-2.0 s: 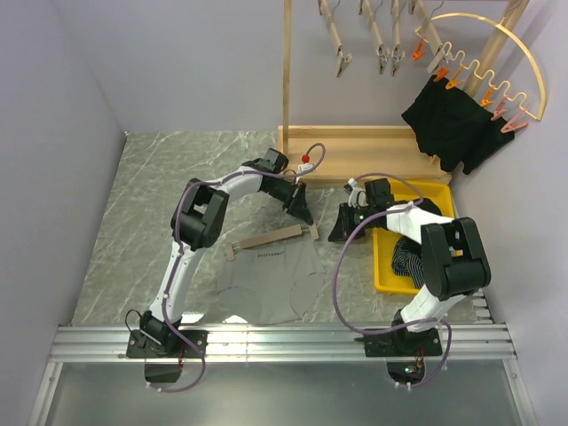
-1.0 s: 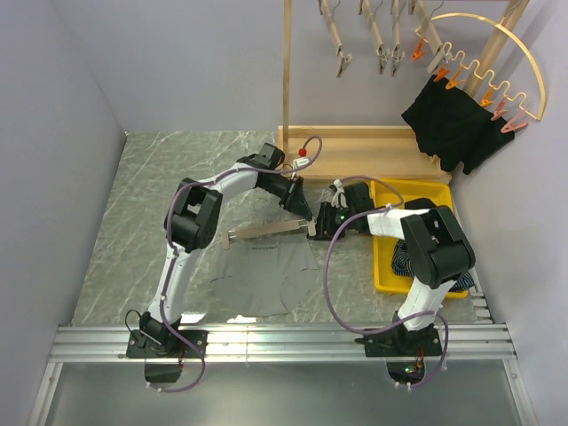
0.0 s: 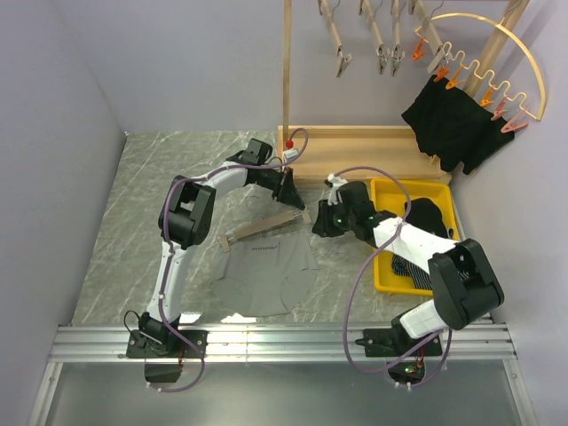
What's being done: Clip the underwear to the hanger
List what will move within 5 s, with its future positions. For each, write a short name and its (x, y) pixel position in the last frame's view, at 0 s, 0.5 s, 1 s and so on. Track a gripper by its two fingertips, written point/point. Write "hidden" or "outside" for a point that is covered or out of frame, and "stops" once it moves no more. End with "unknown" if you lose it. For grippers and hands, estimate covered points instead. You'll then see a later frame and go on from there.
robot's right gripper: (313, 230)/(318, 229) (304, 234)/(312, 232) (304, 236)/(312, 235) (300, 234)/(307, 232) (300, 234)/(304, 233) (301, 236)/(307, 234) (305, 236)/(316, 234) (297, 231)/(307, 229) (297, 237)/(306, 234) (296, 232)/(296, 232) (305, 232)/(305, 232)

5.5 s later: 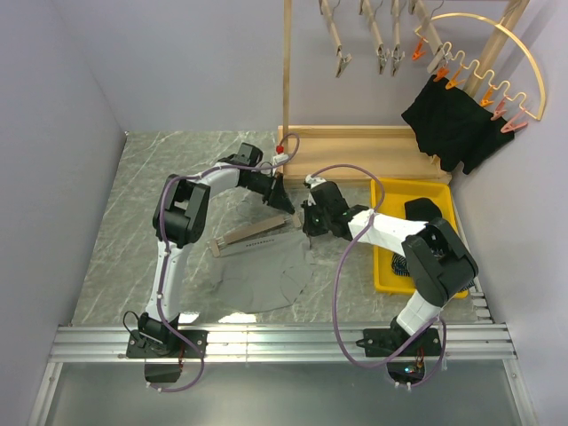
grey underwear: (262, 272) (261, 271) (261, 271) (261, 270) (261, 268) (261, 265) (261, 265) (261, 265) (261, 265) (261, 265) (255, 254)
robot's left gripper: (294, 211)/(294, 211) (292, 216)/(292, 216) (293, 216)/(293, 216) (293, 218)/(293, 218) (294, 218)/(295, 219) (290, 201)/(293, 207) (251, 170)/(259, 179) (232, 194)/(241, 204) (217, 182)/(228, 191) (212, 179)/(223, 187) (210, 179)/(221, 186)
robot's right gripper: (305, 229)/(305, 229) (305, 226)/(305, 226) (305, 225)/(305, 225) (304, 224)/(304, 224) (303, 221)/(303, 221) (304, 220)/(304, 220) (306, 227)/(307, 226) (302, 229)/(315, 224) (270, 229)/(277, 218) (276, 238)/(279, 228) (276, 230)/(276, 230)

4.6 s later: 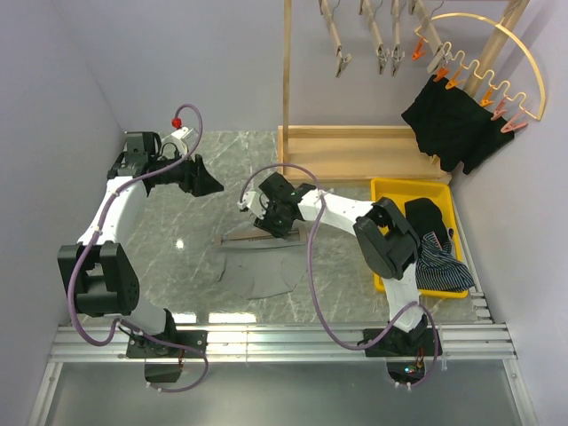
wooden clip hanger: (259, 234) (260, 224) (261, 221) (259, 221) (259, 220) (259, 218) (258, 215) (258, 215) (258, 215) (263, 218) (271, 218)
grey underwear: (261, 265) (255, 254) (254, 252) (253, 252) (252, 251) (250, 247) (248, 242) (248, 242) (248, 242) (252, 246) (261, 251)
robot's right gripper: (276, 237)/(279, 228) (279, 233)/(279, 233) (273, 218)/(274, 213) (274, 222)/(278, 214) (274, 226)/(277, 219) (271, 221)/(273, 216) (271, 222)/(274, 215) (271, 222)/(274, 216) (273, 225)/(276, 216) (278, 227)/(280, 220) (286, 225)/(288, 217)

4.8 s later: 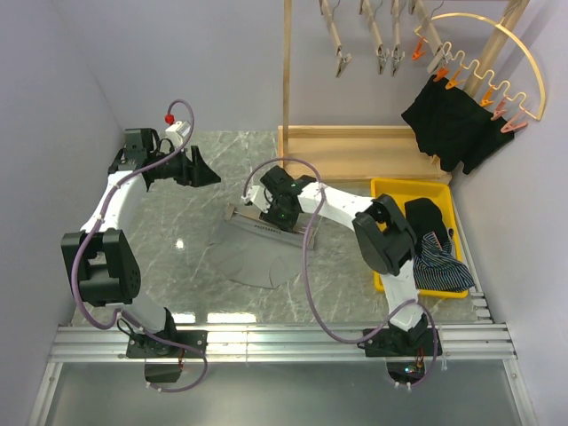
wooden clip hanger: (272, 219) (269, 216) (263, 217) (255, 221) (252, 228) (255, 233) (261, 224) (265, 228) (268, 223) (266, 197) (262, 185)
grey underwear: (261, 252) (262, 248) (257, 248) (246, 253) (243, 256) (247, 261) (256, 247) (259, 255) (263, 250) (264, 223) (262, 214)
robot's left gripper: (207, 175)/(220, 179) (212, 175)/(222, 179) (237, 188)/(241, 194) (248, 193)/(249, 197) (261, 201)/(261, 204) (264, 207)/(264, 207) (263, 198)/(263, 198) (274, 203)/(274, 203) (274, 196)/(275, 196) (254, 172)/(254, 172) (254, 160)/(255, 160)
robot's right gripper: (285, 229)/(287, 222) (288, 222)/(290, 213) (280, 215)/(281, 206) (275, 220)/(275, 210) (272, 222)/(272, 212) (274, 227)/(274, 209) (290, 223)/(298, 197) (296, 227)/(304, 200) (282, 237)/(284, 207) (280, 212)/(297, 189) (268, 190)/(280, 193)

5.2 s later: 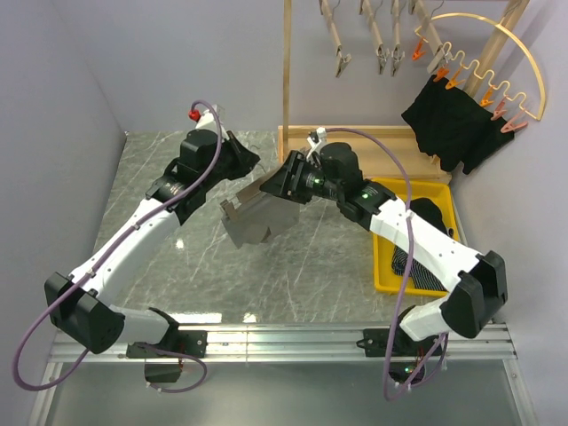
wooden clip hanger: (260, 185) (257, 185) (269, 189) (280, 180) (293, 188) (298, 191) (292, 187) (293, 184) (293, 181) stops
grey underwear: (262, 215) (262, 207) (271, 216) (282, 204) (289, 218) (306, 232) (297, 227) (297, 221) (298, 216) (299, 211) (300, 210)
robot's left gripper: (257, 157)/(257, 156) (261, 157)/(262, 157) (265, 158)/(266, 158) (269, 161)/(269, 161) (281, 168)/(282, 169) (289, 173)/(289, 173) (283, 167)/(283, 167) (279, 150)/(279, 150) stops
robot's right gripper: (261, 186)/(273, 191) (257, 181)/(268, 187) (265, 178)/(278, 183) (305, 144)/(317, 148) (302, 160)/(306, 161) (286, 156)/(295, 159) (316, 140)/(337, 137) (302, 190)/(324, 173) (291, 193)/(313, 176) (287, 178)/(307, 165) (287, 181)/(296, 176)

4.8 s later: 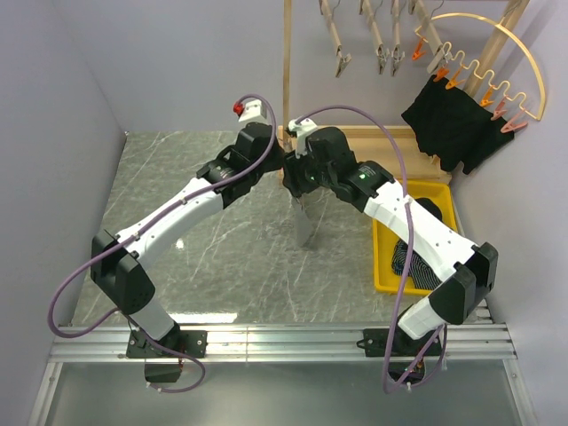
wooden clip hanger: (295, 178) (298, 179) (297, 180) (294, 184) (291, 188) (289, 189) (298, 186) (349, 165) (411, 140) (449, 110) (461, 72)
grey underwear: (300, 211) (299, 207) (297, 208) (296, 213) (294, 218) (294, 216) (301, 213) (348, 196) (407, 174) (437, 145) (447, 112)
robot's left gripper: (282, 151)/(282, 151) (280, 155)/(281, 154) (279, 152)/(290, 148) (256, 144)/(271, 148) (278, 163)/(281, 176) (286, 171)/(286, 171) (283, 158)/(289, 177) (259, 136)/(271, 155) (261, 134)/(274, 153) (265, 136)/(277, 156) (265, 141)/(277, 160)
robot's right gripper: (284, 183)/(298, 175) (299, 177)/(299, 177) (300, 178)/(300, 178) (307, 181)/(307, 180) (304, 187)/(304, 187) (304, 189)/(305, 188) (309, 185)/(310, 184) (362, 177)/(362, 176) (436, 157)/(437, 157) (465, 120)/(466, 120) (477, 85)/(478, 85)

